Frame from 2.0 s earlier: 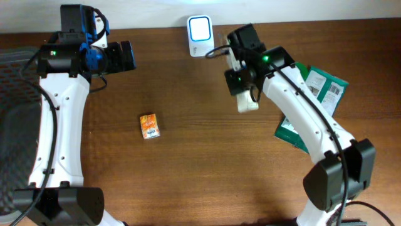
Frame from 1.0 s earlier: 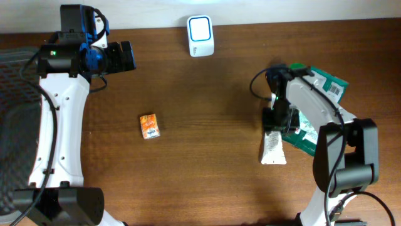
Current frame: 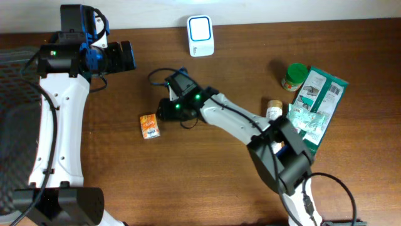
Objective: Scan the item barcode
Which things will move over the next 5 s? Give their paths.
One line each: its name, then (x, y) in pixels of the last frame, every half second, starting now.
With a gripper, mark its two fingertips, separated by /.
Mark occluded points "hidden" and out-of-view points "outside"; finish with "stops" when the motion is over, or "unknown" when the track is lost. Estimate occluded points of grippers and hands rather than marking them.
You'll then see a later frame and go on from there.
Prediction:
small orange packet: (150, 126) (150, 126) (170, 120) (187, 94) (214, 73) (212, 78) (202, 25) (200, 17) stops
robot's right gripper: (157, 116)/(166, 116) (153, 129)/(158, 129) (175, 124)/(175, 124) (192, 95)/(192, 95) (228, 71)/(228, 72) (222, 77)/(222, 77) (210, 25)/(211, 25) (204, 25)/(204, 25) (212, 23)/(213, 23) (205, 24)/(205, 24) (195, 25)/(195, 25)

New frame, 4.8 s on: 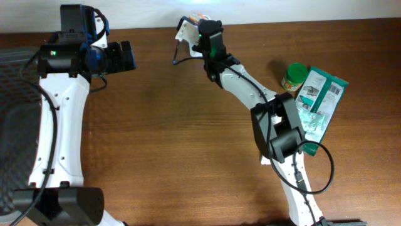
small orange packet: (200, 20) hidden (273, 82) (281, 89) (289, 96) (293, 99) stops
robot's right gripper: (200, 23)/(200, 22) (202, 22)/(203, 22) (277, 80)/(277, 80) (302, 99)/(302, 99) (288, 101)/(304, 108) (297, 77)/(330, 89) (305, 112)/(345, 120) (310, 102)/(350, 112) (308, 117)/(342, 124) (295, 129)/(326, 135) (293, 131)/(323, 137)

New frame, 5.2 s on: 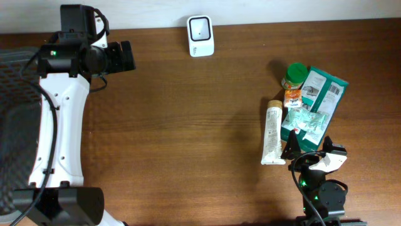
robot's left gripper: (97, 66)/(132, 59) (97, 66)/(132, 59) (110, 62)/(146, 58) (97, 85)/(136, 82) (94, 87)/(137, 93) (94, 128)/(133, 132) (100, 142)/(135, 146) stops

